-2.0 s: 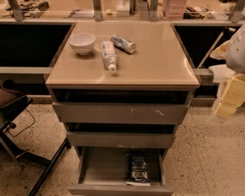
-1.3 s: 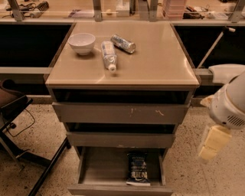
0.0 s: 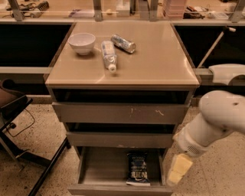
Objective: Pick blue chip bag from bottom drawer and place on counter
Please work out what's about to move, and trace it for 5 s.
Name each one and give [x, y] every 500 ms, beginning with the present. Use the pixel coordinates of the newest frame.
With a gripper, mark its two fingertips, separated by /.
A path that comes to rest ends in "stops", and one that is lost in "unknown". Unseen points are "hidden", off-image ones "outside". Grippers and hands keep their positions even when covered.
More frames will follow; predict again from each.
robot gripper with yellow fingers: [170, 184]/[173, 138] [144, 180]/[154, 150] [134, 180]/[145, 156] [132, 178]/[145, 158] [130, 179]/[143, 162] [130, 180]/[141, 166] [128, 178]/[139, 171] [127, 174]/[136, 173] [127, 169]/[135, 171] [126, 168]/[134, 171] [124, 168]/[131, 170]

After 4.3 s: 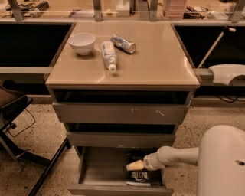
blue chip bag: [138, 169] [138, 169] [138, 169] [138, 169] [138, 169] [138, 169] [138, 168] [141, 162] [145, 156] [146, 156] [164, 163]
robot gripper with yellow fingers: [127, 168]/[135, 171] [124, 168]/[132, 170] [125, 164]/[132, 168] [125, 169]/[132, 174] [126, 171]/[133, 176] [129, 170]/[133, 175] [133, 170]/[135, 172] [137, 163]/[139, 165] [143, 157]/[144, 160] [144, 158]/[145, 160] [162, 165]/[163, 167]

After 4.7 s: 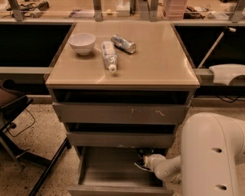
blue chip bag: [146, 157] [172, 167] [200, 169] [230, 166] [243, 152] [243, 146] [243, 129] [243, 100] [243, 59] [233, 32] [214, 26]
robot gripper with yellow fingers: [144, 158]/[145, 160] [170, 168]/[172, 171] [198, 171]/[199, 174] [226, 168]/[226, 172] [243, 153]/[243, 157] [243, 147]/[243, 152] [243, 131]/[243, 135] [243, 103]/[243, 107] [243, 63]/[243, 67] [231, 35]/[231, 39] [209, 29]/[211, 33]

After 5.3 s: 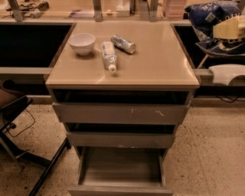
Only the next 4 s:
blue chip bag: [218, 28] [182, 24] [143, 21] [143, 33] [150, 42] [156, 44] [161, 46] [161, 47] [160, 49]
robot gripper with yellow fingers: [213, 31]/[215, 36] [176, 27]/[178, 31] [139, 23]/[141, 27] [139, 34]/[141, 37] [147, 40]/[149, 44] [152, 42]/[154, 46] [158, 45]/[160, 48] [157, 45]/[160, 49] [153, 45]/[160, 53]

